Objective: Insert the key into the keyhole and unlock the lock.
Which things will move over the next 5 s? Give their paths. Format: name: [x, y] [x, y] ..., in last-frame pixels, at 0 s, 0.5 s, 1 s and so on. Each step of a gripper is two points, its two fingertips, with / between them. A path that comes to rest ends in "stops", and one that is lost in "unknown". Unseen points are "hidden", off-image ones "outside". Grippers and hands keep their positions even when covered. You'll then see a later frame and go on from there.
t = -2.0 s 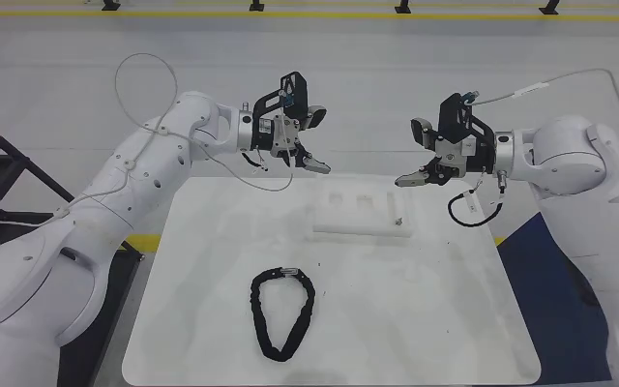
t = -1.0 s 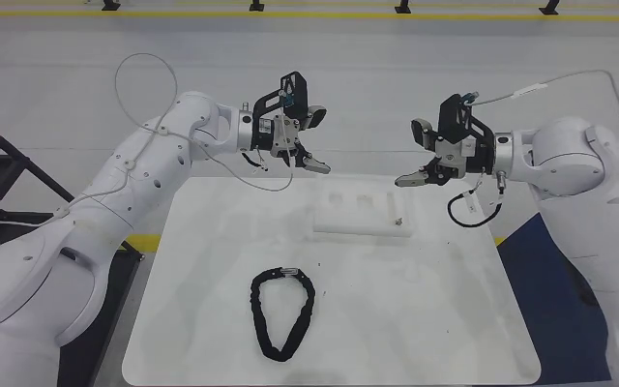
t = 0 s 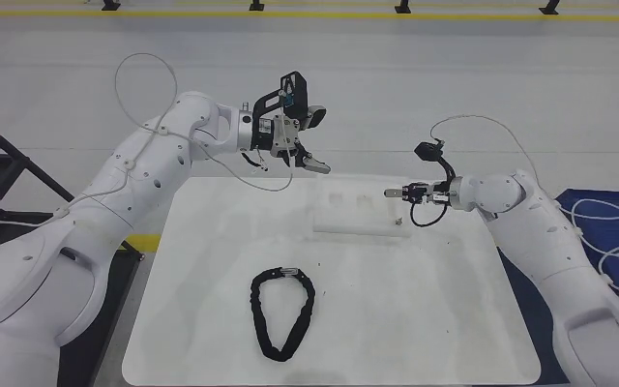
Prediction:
small silver key: [399, 222] [399, 222] [399, 222] [399, 222] hidden hidden hidden hidden [374, 203] [391, 194] [398, 190]
robot's right gripper: [384, 193]/[412, 193] [382, 199]/[413, 206] [380, 201]/[411, 208] [367, 214]/[407, 217] [379, 220]/[402, 221] [390, 223]/[399, 224] [395, 218]/[395, 219] [382, 207]/[383, 207] [373, 202]/[374, 202] [391, 196]/[391, 195] [402, 191]/[402, 191]

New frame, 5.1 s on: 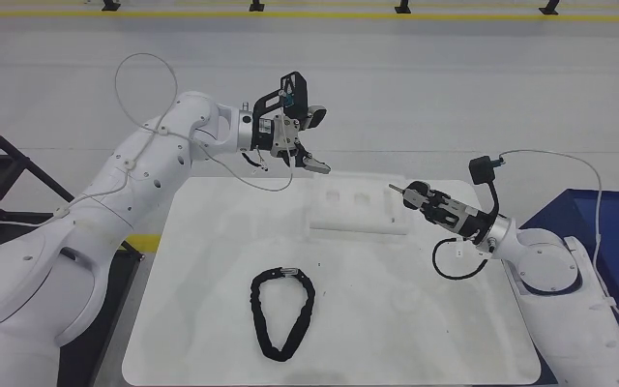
small silver key: [399, 190] [399, 190] [399, 190] [399, 190] [399, 190] [399, 190] [399, 190] [399, 190] [399, 190] [393, 200] [379, 224]
black chain lock: [282, 313] [282, 313] [282, 313] [282, 313] [282, 313] [282, 313] [282, 313] [285, 310] [289, 303] [300, 283] [320, 249]
robot's left gripper: [324, 113]/[329, 174] [314, 129]/[320, 187] [310, 187]/[299, 244] [300, 220]/[277, 274] [299, 221]/[277, 275] [287, 237]/[276, 289] [290, 246]/[278, 297] [291, 259]/[282, 292] [294, 268]/[294, 269] [317, 246]/[317, 248] [335, 235]/[335, 237]
robot's right gripper: [402, 191]/[402, 191] [402, 191]/[402, 191] [402, 191]/[402, 191] [402, 191]/[402, 191] [402, 191]/[402, 191] [402, 191]/[402, 191] [402, 191]/[402, 191] [402, 191]/[402, 191] [402, 191]/[402, 191] [394, 204]/[394, 203] [380, 225]/[381, 225]

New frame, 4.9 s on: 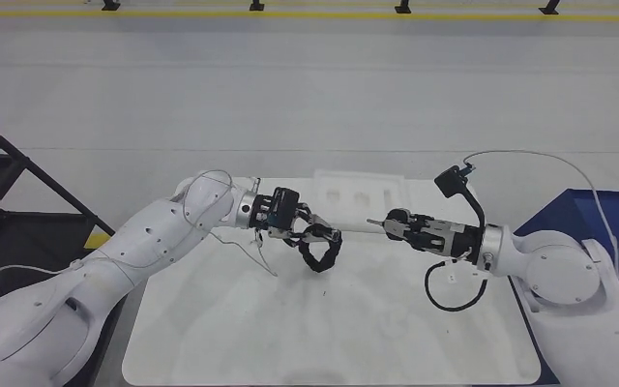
small silver key: [379, 223] [377, 227] [377, 236] [366, 236] [365, 234] [364, 233] [361, 233] [361, 230] [359, 231] stops
black chain lock: [320, 248] [323, 259] [329, 246] stops
robot's left gripper: [332, 234]/[332, 236] [337, 234]/[337, 237] [341, 226]/[341, 229] [350, 225]/[350, 227] stops
robot's right gripper: [381, 223]/[382, 223] [380, 227]/[380, 227] [380, 236]/[380, 236] [365, 237]/[365, 236] [366, 231]/[367, 231] [364, 232]/[365, 232] [361, 230]/[361, 230] [360, 231]/[360, 231] [358, 231]/[359, 231] [356, 237]/[357, 237] [357, 236]/[357, 236]

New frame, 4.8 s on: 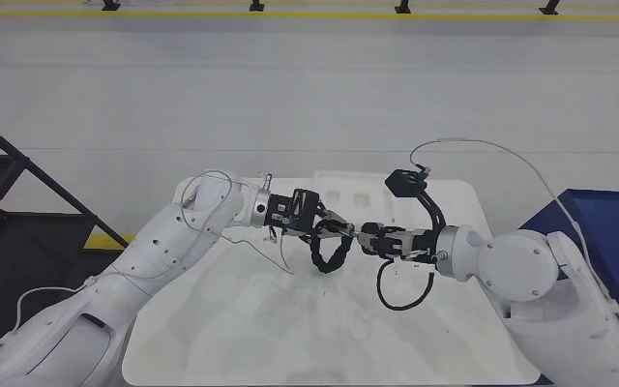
small silver key: [357, 236] [358, 235] [357, 236] [355, 236] [354, 233] [363, 241] [371, 265] [382, 265] stops
black chain lock: [331, 247] [332, 249] [331, 250] [331, 253] [331, 252] [330, 252] [325, 248] [320, 244] [308, 238] stops
robot's left gripper: [347, 227]/[347, 230] [347, 229]/[347, 231] [348, 231]/[347, 233] [349, 234]/[348, 236] [348, 232]/[348, 234] [347, 229]/[347, 231] [337, 218]/[337, 220] [329, 213]/[329, 215] [319, 211]/[319, 213] [315, 214]/[315, 217] [315, 214]/[315, 217]
robot's right gripper: [356, 237]/[357, 237] [357, 236]/[357, 236] [354, 239]/[355, 239] [353, 236]/[354, 236] [350, 232]/[351, 232] [350, 221]/[353, 221] [359, 211]/[360, 211] [382, 235]/[382, 235] [384, 245]/[385, 245] [388, 242]/[388, 242] [380, 245]/[380, 245]

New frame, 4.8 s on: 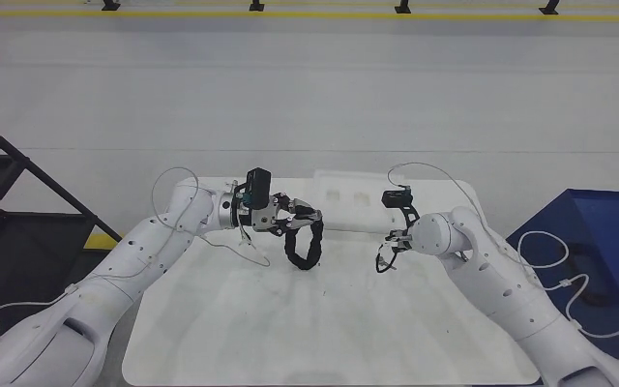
small silver key: [384, 263] [383, 263] [383, 263] [382, 262] [380, 261] [377, 260] [373, 258] [369, 255] [357, 243] [389, 220] [392, 218]
robot's right gripper: [387, 242]/[388, 242] [383, 255]/[384, 255] [374, 255]/[383, 259] [373, 254]/[382, 259] [368, 255]/[377, 260] [361, 253]/[370, 258] [359, 253]/[367, 257] [362, 254]/[362, 254] [365, 240]/[365, 240] [391, 214]/[391, 214] [398, 208]/[398, 209]

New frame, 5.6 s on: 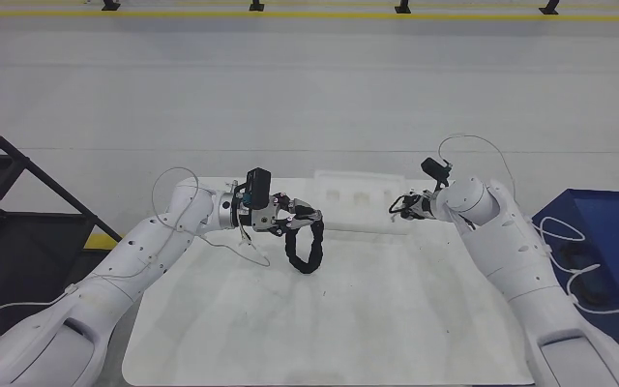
robot's right gripper: [399, 208]/[400, 208] [398, 207]/[398, 207] [397, 207]/[398, 208] [395, 211]/[396, 211] [394, 214]/[394, 214] [376, 203]/[411, 211] [377, 221]/[416, 206] [378, 222]/[416, 203] [381, 222]/[415, 198] [382, 229]/[406, 201] [388, 223]/[395, 214]

